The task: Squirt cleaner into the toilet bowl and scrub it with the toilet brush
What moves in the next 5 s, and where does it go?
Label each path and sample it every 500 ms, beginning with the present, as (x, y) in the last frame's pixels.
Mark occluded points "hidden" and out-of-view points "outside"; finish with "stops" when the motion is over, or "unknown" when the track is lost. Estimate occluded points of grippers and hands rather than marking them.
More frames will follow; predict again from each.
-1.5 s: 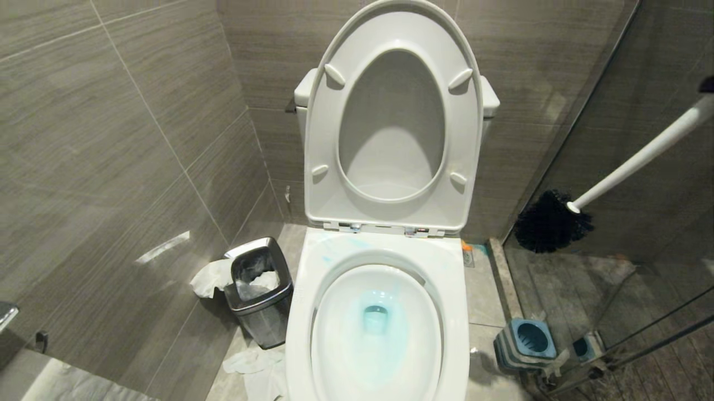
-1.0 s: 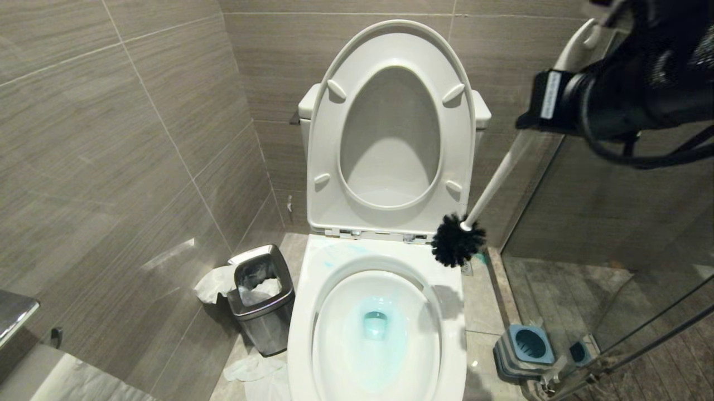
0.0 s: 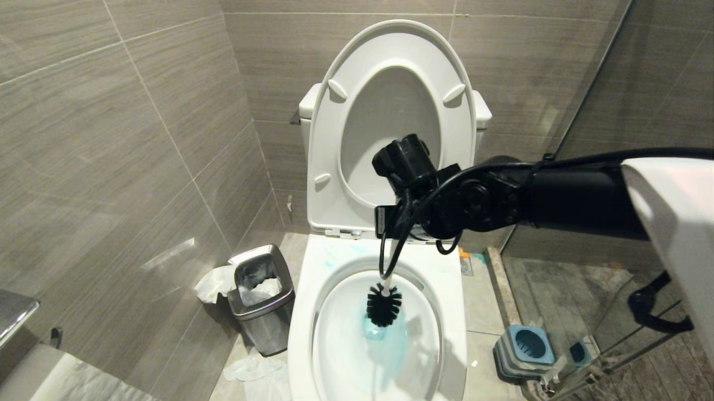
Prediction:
toilet brush with white handle and black bristles: (392, 264) (386, 279) (381, 295) (382, 276) (386, 279) (388, 287) (389, 283) (391, 276) (404, 268) (405, 295) (385, 305)
robot's right gripper: (401, 221) (382, 236) (386, 267) (390, 242) (397, 244) (392, 267) (391, 273) (397, 246) (412, 236) (421, 265) (391, 289)

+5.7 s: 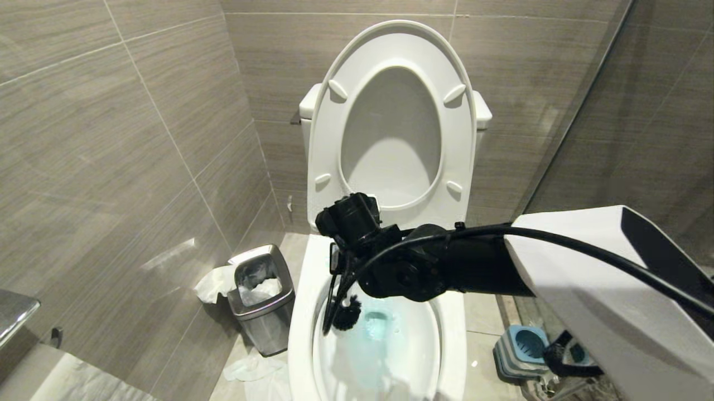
toilet brush with white handle and black bristles: (350, 280) (384, 272) (378, 302) (369, 334) (364, 319) (360, 291) (370, 276) (386, 268) (415, 283) (406, 300) (369, 329)
robot's right gripper: (359, 250) (389, 240) (412, 265) (383, 302) (348, 311) (355, 267) (375, 231) (389, 234) (419, 252) (421, 269) (378, 304)

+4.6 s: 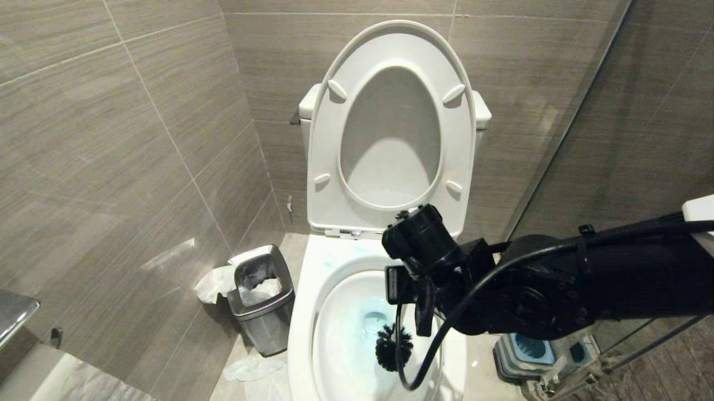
toilet brush with white handle and black bristles: (403, 303) (361, 335) (349, 304) (366, 275) (384, 266) (403, 273) (423, 291) (403, 307) (368, 341) (355, 332) (359, 293)
robot's right gripper: (413, 275) (368, 304) (355, 275) (366, 241) (379, 237) (407, 234) (430, 260) (415, 283) (373, 320) (354, 294) (362, 267)

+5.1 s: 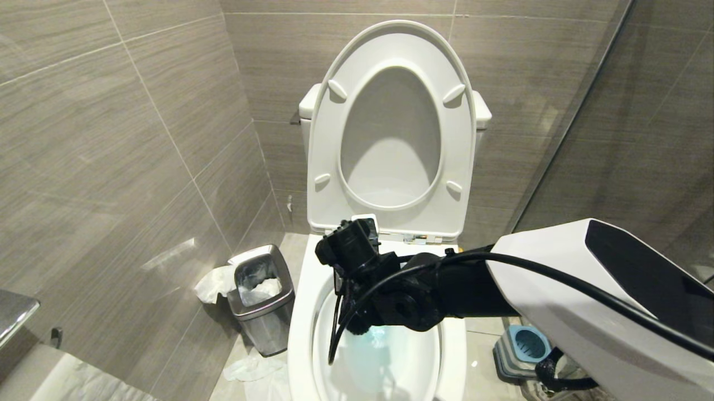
toilet brush with white handle and black bristles: (359, 287) (387, 299) (393, 300) (375, 303) (372, 285) (377, 256) (380, 270) (377, 300) (381, 297) (385, 295) (385, 292)
robot's right gripper: (364, 266) (393, 275) (397, 273) (378, 275) (373, 273) (388, 223) (386, 250) (383, 280) (389, 266) (395, 268) (387, 294)

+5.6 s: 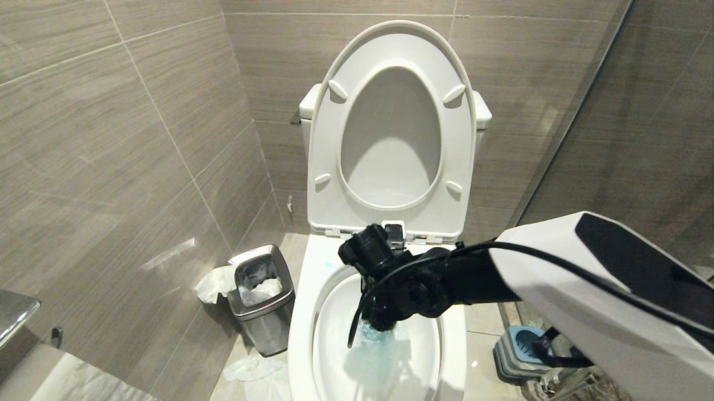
toilet brush with white handle and black bristles: (384, 290) (383, 280) (383, 271) (384, 268) (390, 288) (380, 323) (354, 350) (346, 325) (360, 289) (375, 290) (387, 291)
robot's right gripper: (393, 273) (404, 232) (390, 236) (388, 239) (401, 252) (384, 296) (357, 321) (338, 290) (362, 259) (392, 259) (387, 264)

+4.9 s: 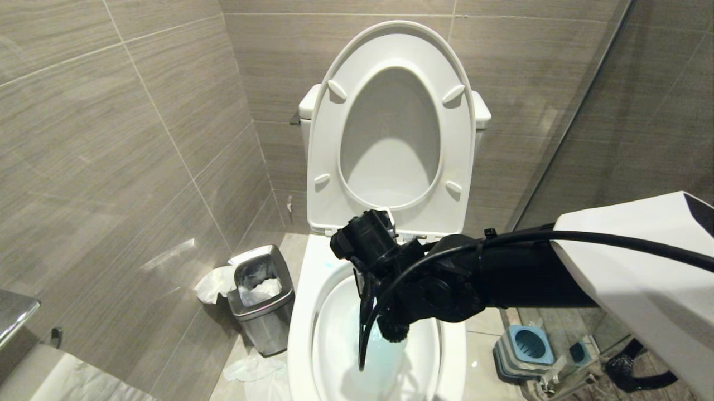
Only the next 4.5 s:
toilet brush with white handle and black bristles: (388, 291) (380, 290) (374, 291) (375, 292) (392, 276) (400, 269) (408, 262) (446, 246) (503, 222) (560, 205)
robot's right gripper: (388, 265) (381, 263) (371, 282) (376, 268) (400, 251) (410, 232) (416, 231) (422, 228) (497, 198) (587, 178)

